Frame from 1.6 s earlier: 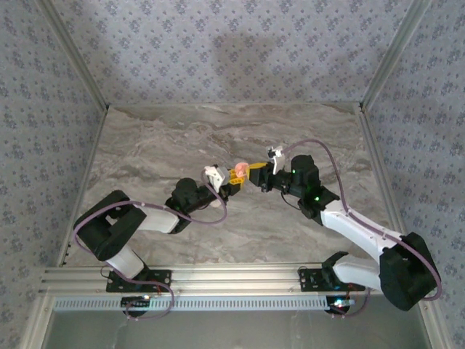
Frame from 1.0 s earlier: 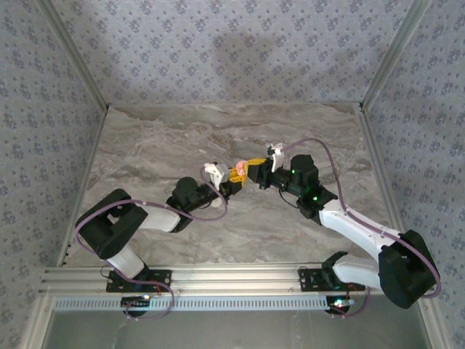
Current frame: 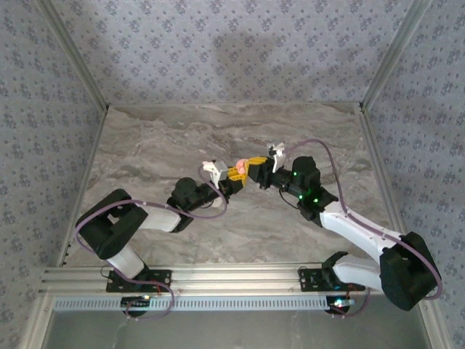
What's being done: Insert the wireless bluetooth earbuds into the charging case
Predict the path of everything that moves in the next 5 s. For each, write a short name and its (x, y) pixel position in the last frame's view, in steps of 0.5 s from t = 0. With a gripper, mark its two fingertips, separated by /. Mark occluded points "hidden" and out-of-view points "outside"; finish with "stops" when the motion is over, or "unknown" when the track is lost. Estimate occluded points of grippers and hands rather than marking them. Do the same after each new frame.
pink charging case: (242, 167) (243, 167) (243, 167) (244, 168) (244, 168) (237, 169) (222, 175) (215, 176) (216, 177) stops
pink earbud: (244, 167) (245, 168) (246, 169) (247, 170) (251, 202) (250, 209) (249, 209) (249, 209) hidden hidden hidden
robot's left gripper: (244, 171)/(246, 173) (244, 172)/(246, 175) (244, 172)/(246, 175) (244, 173)/(246, 176) (245, 173)/(247, 177) (237, 174)/(239, 176) (220, 180)/(223, 183) (213, 182)/(216, 184) (211, 182)/(214, 185) (211, 183)/(214, 185) (217, 183)/(220, 186)
robot's right gripper: (245, 164)/(248, 162) (245, 167)/(248, 165) (247, 170)/(251, 167) (248, 171)/(253, 167) (248, 170)/(254, 166) (253, 176)/(260, 175) (251, 198)/(259, 199) (245, 204)/(253, 204) (248, 206)/(253, 206) (249, 206)/(253, 206) (248, 177)/(251, 177)

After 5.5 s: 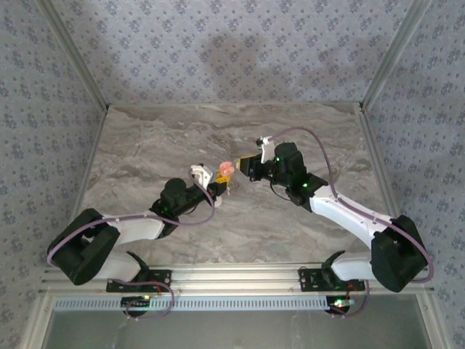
robot's right gripper: (239, 161)/(242, 160) (233, 160)/(235, 159) (231, 162)/(234, 161) (231, 164)/(233, 163) (229, 167)/(233, 164) (228, 167)/(235, 162) (233, 164)/(238, 160) (233, 164)/(237, 161) (232, 161)/(236, 159) (232, 163)/(234, 161) (232, 166)/(235, 164)

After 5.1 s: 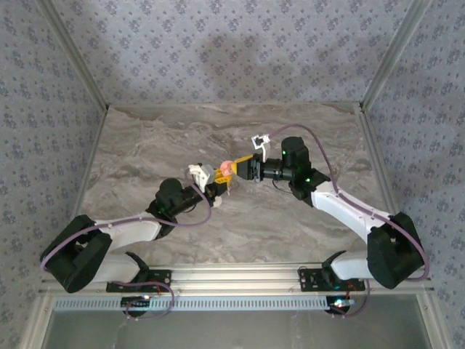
pink charging case: (227, 168) (228, 169) (228, 169) (228, 170) (228, 171) (230, 172) (230, 173) (230, 174) (230, 174) (231, 178) (230, 178)
pink earbud: (231, 168) (234, 169) (235, 169) (234, 169) (233, 170) (233, 172) (232, 173) (232, 174) (232, 174) stops
robot's left gripper: (228, 173)/(230, 176) (228, 174)/(230, 177) (228, 174)/(230, 177) (228, 174)/(230, 177) (229, 176)/(231, 179) (230, 178)/(232, 181) (230, 178)/(232, 181) (229, 178)/(231, 182) stops
robot's right gripper: (232, 166)/(235, 163) (236, 165)/(239, 162) (237, 167)/(239, 166) (236, 168)/(238, 167) (237, 167)/(240, 165) (234, 172)/(241, 167) (233, 173)/(241, 168) (235, 172)/(242, 168) (235, 172)/(243, 168) stops

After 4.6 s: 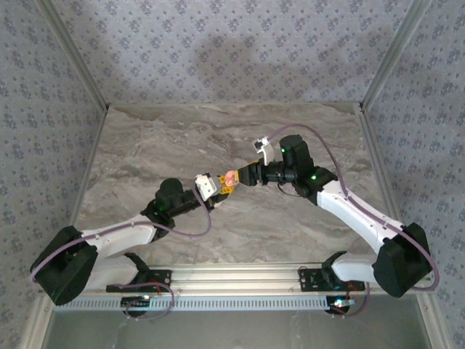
pink charging case: (231, 178) (230, 178) (230, 178) (233, 183) (237, 188) (236, 190) (239, 188) (249, 176) (267, 173) (271, 177) (270, 184)
pink earbud: (233, 177) (232, 177) (231, 178) (234, 184) (238, 190) hidden hidden hidden hidden hidden hidden
robot's left gripper: (230, 182)/(232, 186) (229, 182)/(231, 185) (229, 182)/(231, 186) (232, 185)/(234, 189) (234, 191)/(235, 196) (234, 192)/(235, 196) (234, 190)/(235, 194) (246, 178)/(249, 180) (267, 173)/(269, 173) (273, 187)/(276, 186) (266, 192)/(272, 190)
robot's right gripper: (235, 173)/(243, 169) (235, 175)/(242, 172) (230, 178)/(238, 174) (245, 170)/(255, 160) (244, 198)/(247, 172) (240, 208)/(238, 187) (253, 213)/(254, 193) (270, 174)/(284, 170) (294, 169)/(308, 172) (297, 171)/(311, 176) (298, 173)/(311, 178)

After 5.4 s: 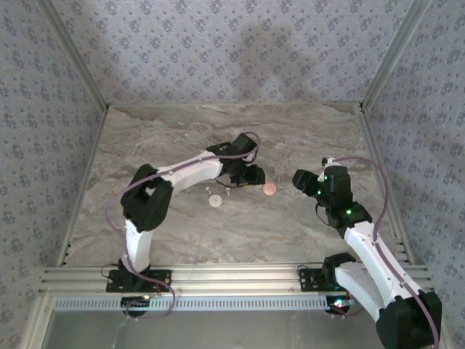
white charging case: (215, 201) (215, 201) (215, 201) (215, 201) (216, 201) hidden hidden (234, 207) stops
robot's left gripper: (252, 184)/(262, 183) (219, 182)/(231, 183) (206, 196)/(221, 198) (207, 201)/(223, 203) (210, 201)/(223, 204) (210, 196)/(220, 200) (222, 200)/(227, 209) (228, 201)/(230, 213) (231, 202)/(232, 214) stops
robot's right gripper: (297, 174)/(311, 179) (280, 169)/(295, 173) (263, 166)/(280, 169) (263, 167)/(280, 170) (262, 168)/(279, 171) (266, 168)/(282, 171) (260, 182)/(269, 183) (243, 205)/(249, 206) (236, 207)/(242, 208) (234, 205)/(237, 206) (232, 206)/(235, 206)

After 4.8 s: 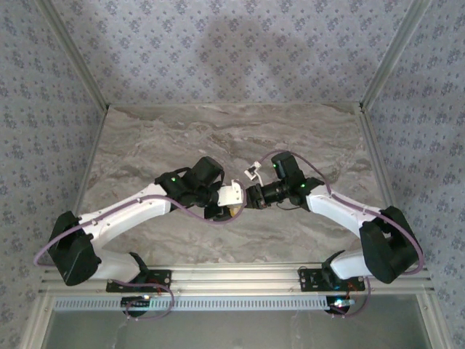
white charging case: (237, 206) (238, 205) (244, 200) (248, 208) (252, 200) (259, 196) (259, 197) (259, 197) (259, 198) hidden (240, 183)
robot's left gripper: (233, 203)/(234, 215) (232, 199)/(234, 215) (224, 184)/(231, 205) (231, 190)/(233, 208) (226, 184)/(231, 200) (219, 179)/(228, 194) (216, 180)/(225, 194) (215, 181)/(224, 195) (213, 181)/(223, 194) (222, 175)/(232, 178) (232, 181)/(240, 182)
robot's right gripper: (234, 205)/(236, 206) (233, 205)/(235, 205) (250, 199)/(252, 196) (250, 203)/(249, 196) (247, 205)/(249, 193) (246, 187)/(259, 181) (249, 194)/(265, 188) (251, 201)/(265, 195) (255, 202)/(264, 197) (244, 190)/(251, 182) (238, 190)/(243, 180)

